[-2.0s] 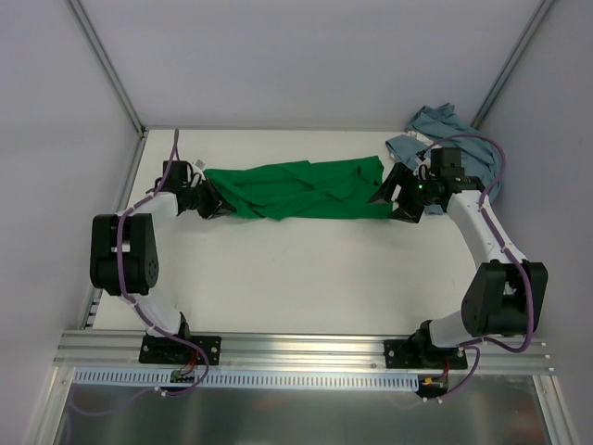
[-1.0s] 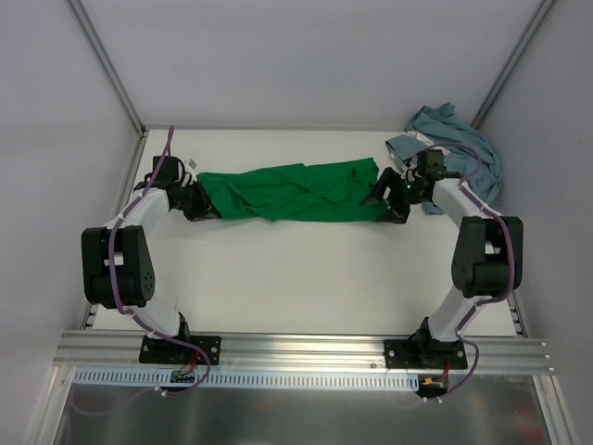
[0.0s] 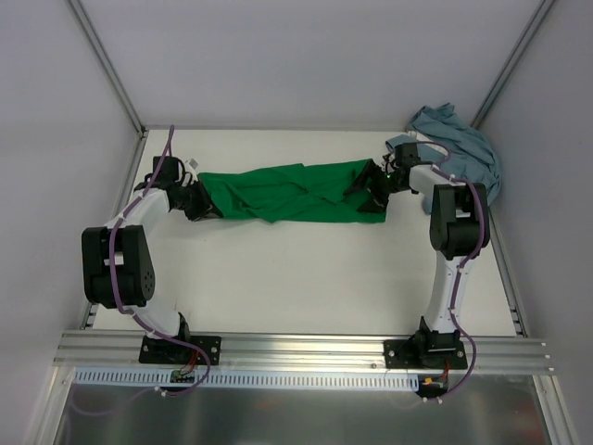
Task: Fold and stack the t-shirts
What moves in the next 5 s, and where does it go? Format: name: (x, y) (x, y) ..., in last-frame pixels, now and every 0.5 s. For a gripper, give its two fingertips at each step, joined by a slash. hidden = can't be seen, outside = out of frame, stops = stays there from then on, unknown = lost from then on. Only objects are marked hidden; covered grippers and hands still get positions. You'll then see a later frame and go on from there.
green t-shirt: (296, 193) (303, 197) (304, 202) (304, 203) (304, 203) (303, 203) (301, 202) (299, 201) (297, 201) (305, 210) (306, 219)
robot's left gripper: (221, 214)/(221, 214) (206, 213)/(207, 213) (195, 223)/(196, 222) (179, 224)/(203, 208) (197, 210)/(215, 192) (205, 209)/(222, 192) (211, 208)/(227, 190) (213, 212)/(230, 195) (224, 235)/(243, 219) (251, 271)/(270, 255) (271, 293)/(293, 282)
robot's right gripper: (345, 195)/(359, 210) (352, 196)/(367, 211) (359, 196)/(374, 212) (360, 196)/(374, 212) (367, 188)/(383, 204) (368, 197)/(386, 214) (364, 207)/(381, 223) (360, 197)/(374, 214) (354, 173)/(365, 191) (349, 154)/(356, 174) (344, 146)/(350, 168)

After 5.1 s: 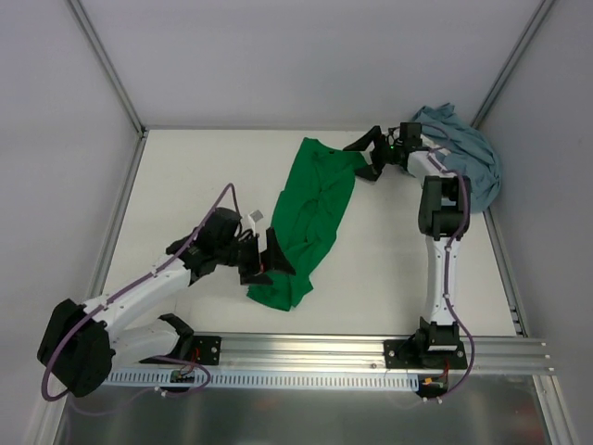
robot's left gripper: (273, 281)/(295, 272) (275, 254)/(295, 252) (272, 256)/(290, 256) (272, 261)/(292, 261) (275, 262)/(295, 261) (276, 261)/(296, 260) (276, 262)/(296, 261) (277, 262)/(297, 261) (275, 267)/(295, 266) (275, 267)/(294, 267) (272, 266)/(290, 267)
robot's right gripper: (345, 150)/(352, 171) (344, 146)/(361, 163) (328, 188)/(338, 197) (328, 171)/(337, 179) (337, 178)/(346, 187) (339, 178)/(347, 185) (341, 180)/(341, 180) (324, 176)/(324, 176) (310, 159)/(310, 159) (292, 168)/(306, 187) (311, 184)/(332, 200)

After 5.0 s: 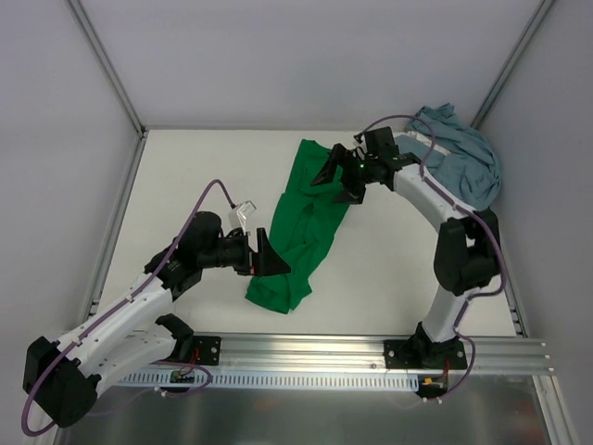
green t-shirt: (306, 222) (306, 222) (306, 222) (306, 222) (306, 222) (309, 225) (317, 232) stops
robot's left gripper: (272, 266)/(290, 267) (269, 267)/(287, 269) (268, 265)/(286, 267) (267, 267)/(286, 269) (263, 269)/(281, 271) stops
robot's right gripper: (311, 185)/(332, 200) (290, 250)/(315, 259) (280, 270)/(306, 277) (282, 252)/(309, 258) (265, 270)/(292, 276) (266, 280)/(292, 286) (289, 287)/(317, 293) (304, 283)/(333, 287) (284, 218)/(316, 216) (311, 224)/(340, 223) (312, 230)/(341, 232)

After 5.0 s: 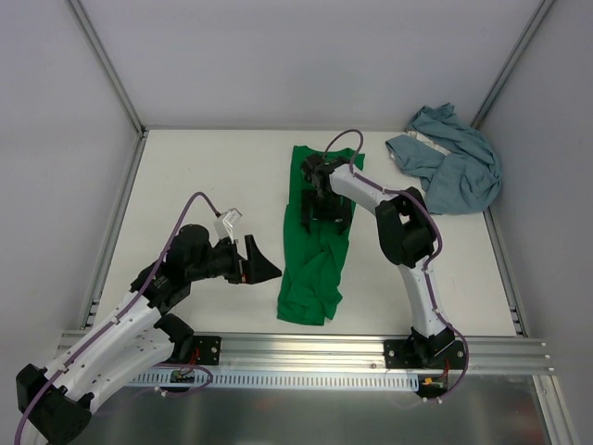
green t-shirt: (318, 232) (319, 223) (317, 214) stops
robot's left gripper: (261, 270)/(281, 271) (263, 272)/(284, 272) (268, 272)/(289, 271) (273, 274)/(292, 273) (276, 284)/(294, 280) (287, 282)/(306, 277) (263, 267)/(281, 267) (250, 266)/(271, 266) (250, 267)/(271, 268) (250, 269)/(271, 269) (251, 273)/(272, 273)
robot's right gripper: (311, 231)/(340, 232) (313, 214)/(341, 218) (310, 200)/(337, 206) (331, 213)/(361, 219) (331, 265)/(362, 269) (303, 255)/(324, 256) (296, 269)/(317, 268) (298, 277)/(311, 276) (294, 272)/(306, 271) (304, 273)/(304, 273) (316, 261)/(316, 261)

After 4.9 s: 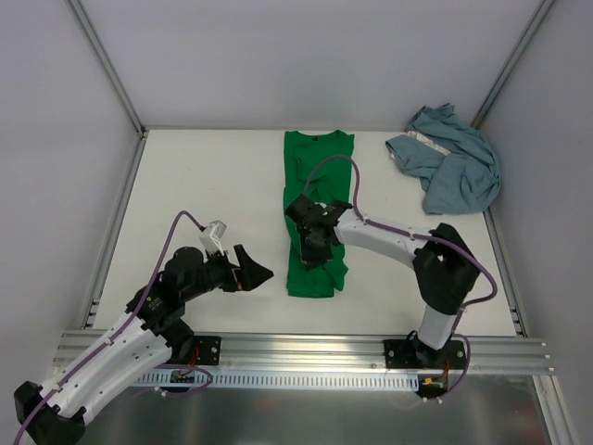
robot's left gripper: (250, 272)/(272, 272) (253, 274)/(274, 274) (253, 274)/(274, 274) (261, 286)/(282, 283) (282, 290)/(299, 284) (304, 298)/(305, 298) (298, 295)/(299, 295) (296, 291)/(297, 291) stops
robot's right gripper: (310, 267)/(310, 267) (334, 261)/(334, 261) (362, 266)/(362, 266) (366, 258)/(366, 258) (366, 257)/(366, 257) (369, 259)/(369, 259) (369, 259)/(369, 259) (372, 245)/(372, 245) (375, 235)/(375, 235) (376, 238)/(376, 238) (376, 245)/(376, 245)

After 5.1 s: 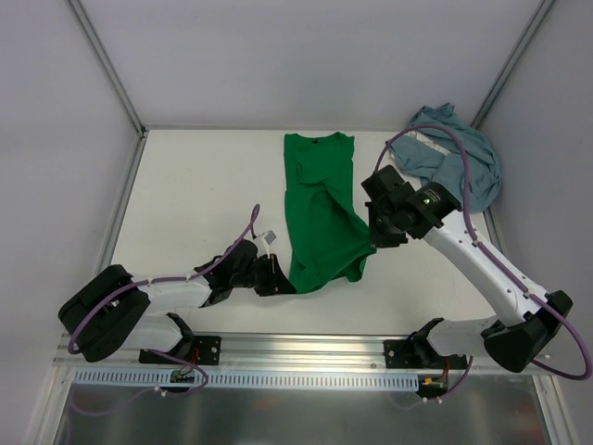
robot's left gripper: (295, 290)/(295, 290) (297, 273)/(297, 273) (295, 270)/(295, 270) (287, 279)/(298, 279) (284, 280)/(303, 279) (284, 280)/(302, 279) (282, 282)/(300, 281) (275, 287)/(298, 285) (276, 283)/(298, 283) (280, 284)/(302, 284) (287, 282)/(305, 282)
robot's right gripper: (376, 245)/(376, 245) (376, 244)/(376, 244) (377, 244)/(377, 244) (376, 251)/(376, 251) (371, 250)/(371, 250) (340, 263)/(340, 263) (317, 276)/(317, 276) (303, 290)/(333, 285) (341, 274)/(373, 275) (341, 276)/(371, 280) (325, 270)/(349, 276)

